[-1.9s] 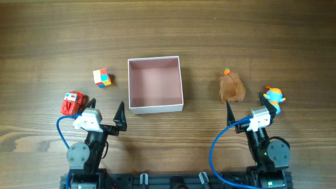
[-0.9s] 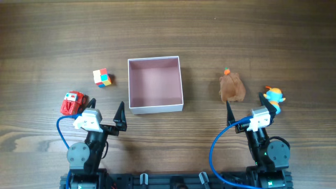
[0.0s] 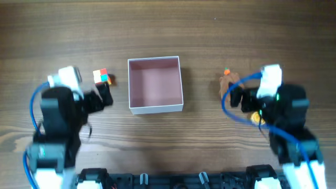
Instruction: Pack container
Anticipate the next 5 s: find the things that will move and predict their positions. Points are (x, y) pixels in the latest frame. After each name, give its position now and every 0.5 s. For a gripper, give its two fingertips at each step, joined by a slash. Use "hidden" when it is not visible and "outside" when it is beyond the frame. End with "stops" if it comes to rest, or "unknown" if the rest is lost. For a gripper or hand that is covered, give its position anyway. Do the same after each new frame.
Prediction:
multicoloured puzzle cube: (102, 78) (102, 78) (102, 78) (104, 74) (108, 71) (123, 75) (137, 79) hidden hidden hidden hidden
white box with pink interior: (155, 85) (155, 85) (155, 85) (155, 85) (155, 85) (151, 85) (147, 86) (146, 86) stops
left gripper: (75, 80)/(106, 82) (84, 57)/(103, 50) (93, 71)/(112, 69) (95, 68)/(112, 66) (99, 67)/(115, 65) (114, 71)/(130, 70) (128, 75)/(146, 75) (132, 76)/(150, 77) (134, 77)/(152, 78) (122, 80)/(141, 81) (91, 89)/(111, 86)
right gripper: (230, 83)/(262, 79) (229, 96)/(229, 75) (228, 97)/(228, 76) stops

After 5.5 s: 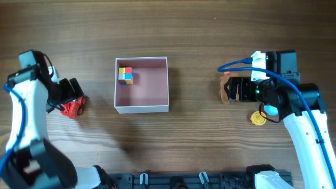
red toy truck: (73, 103) (73, 103) (75, 103) (95, 90) (127, 69) (141, 69) (141, 75) (141, 76) hidden hidden (140, 75)
left gripper: (59, 97)/(80, 91) (63, 99)/(82, 94) (66, 100)/(82, 95) (85, 88)/(101, 85) (117, 69)/(134, 69) (132, 68)/(149, 70) (133, 74)/(150, 75) (130, 74)/(155, 76) (147, 78)/(169, 84) (144, 74)/(165, 79) (140, 72)/(158, 77)

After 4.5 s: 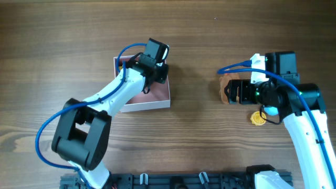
blue and orange duck toy: (274, 101) (274, 101) (274, 101) (274, 101) (274, 101) (274, 101) (273, 97) (251, 75) (163, 41) (161, 58) (159, 75)
left gripper: (144, 74)/(165, 79) (140, 72)/(158, 77) (143, 73)/(160, 78) (139, 74)/(154, 78) (59, 72)/(78, 61) stops
right gripper: (228, 101)/(228, 80) (228, 102)/(228, 81) (228, 102)/(228, 81) (229, 99)/(229, 78) (303, 101)/(279, 79) (284, 111)/(262, 93) (278, 105)/(266, 96) (256, 85)/(248, 75) (166, 56)/(171, 42) (160, 66)/(169, 56) (154, 76)/(167, 71)

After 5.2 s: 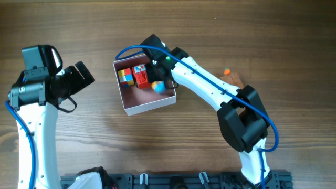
multicoloured puzzle cube: (126, 78) (128, 79) (130, 80) (132, 80) (132, 80) (141, 80) (145, 80) (145, 80) (145, 80) (143, 79) (142, 78)
red toy truck: (141, 77) (143, 78) (146, 79) (148, 80) (148, 80) (157, 79) (161, 78) (161, 78) (160, 78) (158, 79) (157, 80)
white box with pink interior: (144, 83) (146, 84) (148, 85) (150, 87) (150, 87) (161, 85) (166, 84) (166, 84) (166, 84) (163, 86) (161, 87)
blue and orange duck toy: (159, 80) (161, 82) (162, 83) (164, 84) (164, 84) (172, 82) (176, 81) (176, 81) (176, 81) (174, 84) (172, 86)
right gripper: (152, 80)/(166, 76) (155, 86)/(170, 82) (158, 92)/(173, 89) (160, 97)/(176, 94) (158, 91)/(174, 88) (169, 77)/(181, 75) (177, 74)/(187, 70) (211, 70)/(212, 50) (206, 94)/(205, 74) (198, 99)/(195, 80) (200, 89)/(197, 71)

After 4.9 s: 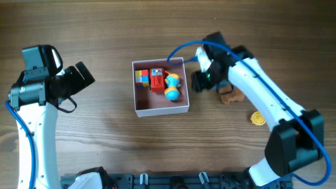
brown plush capybara: (232, 87) (232, 87) (234, 88) (235, 89) (230, 77) (169, 74) (155, 93) (156, 97) stops
left gripper: (61, 72)/(81, 62) (61, 72)/(81, 62) (61, 72)/(81, 62) (61, 72)/(81, 62) (61, 72)/(81, 62) (45, 76)/(64, 64) stops
right gripper: (195, 91)/(192, 74) (228, 77)/(228, 57) (222, 86)/(248, 87) (227, 87)/(243, 88) (223, 78)/(238, 78) (169, 84)/(179, 71) (152, 99)/(163, 89) (150, 104)/(162, 92) (151, 106)/(163, 93) (153, 108)/(165, 95) (156, 109)/(167, 97)

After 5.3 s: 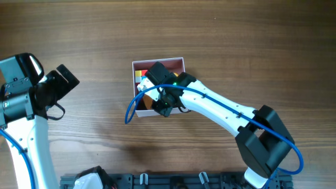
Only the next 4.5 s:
small yellow disc toy: hidden hidden (258, 118) (258, 118) (258, 118) (258, 118) (258, 118) (258, 118) (252, 109) (210, 77)
right gripper: (157, 110)/(168, 98) (155, 109)/(169, 97) (162, 105)/(174, 86) (264, 90)/(247, 74) (267, 113)/(248, 89) (269, 130)/(249, 102) (266, 127)/(250, 106) (264, 125)/(252, 109) (257, 115)/(247, 102) (212, 84)/(203, 74)

